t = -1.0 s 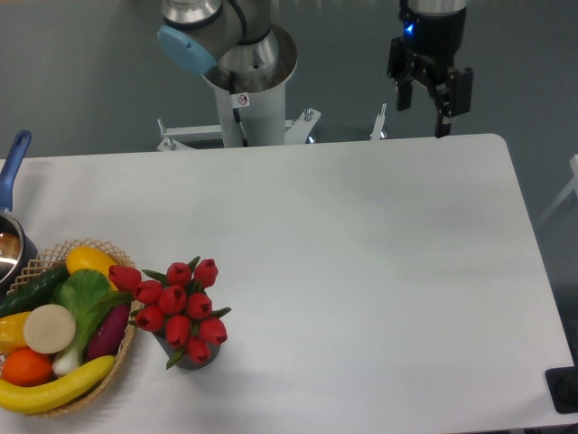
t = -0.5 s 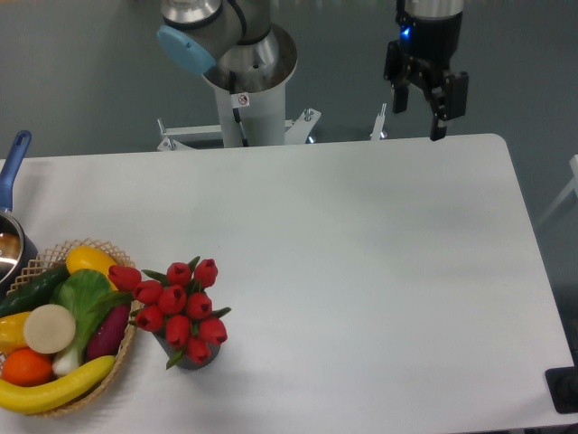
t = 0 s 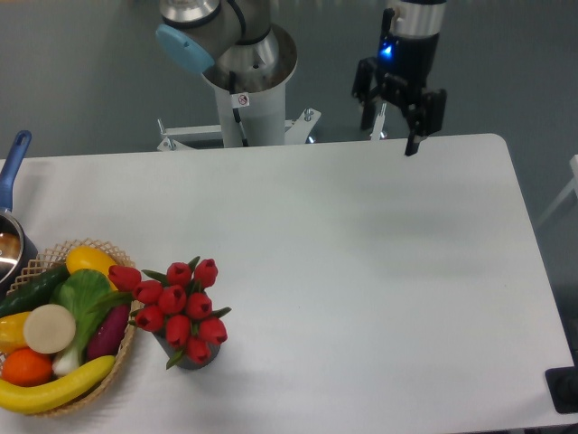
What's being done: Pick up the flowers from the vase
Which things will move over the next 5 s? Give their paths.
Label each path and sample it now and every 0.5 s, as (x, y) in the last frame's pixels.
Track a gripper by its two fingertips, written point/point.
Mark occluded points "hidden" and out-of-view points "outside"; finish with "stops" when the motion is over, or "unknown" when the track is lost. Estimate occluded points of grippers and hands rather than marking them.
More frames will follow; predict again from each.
red tulip bouquet: (176, 310) (176, 310) (176, 310) (176, 310) (176, 310) (176, 310) (174, 310) (173, 306) (172, 291) (176, 272) (184, 249)
gripper: (411, 151)/(369, 127) (333, 200)/(290, 170) (265, 266)/(229, 228) (237, 280)/(200, 237) (218, 323)/(182, 277) (200, 332)/(167, 285) (185, 326)/(167, 299) (186, 321)/(172, 301) (181, 310)/(165, 290) (184, 293)/(164, 272) (193, 278)/(170, 256)

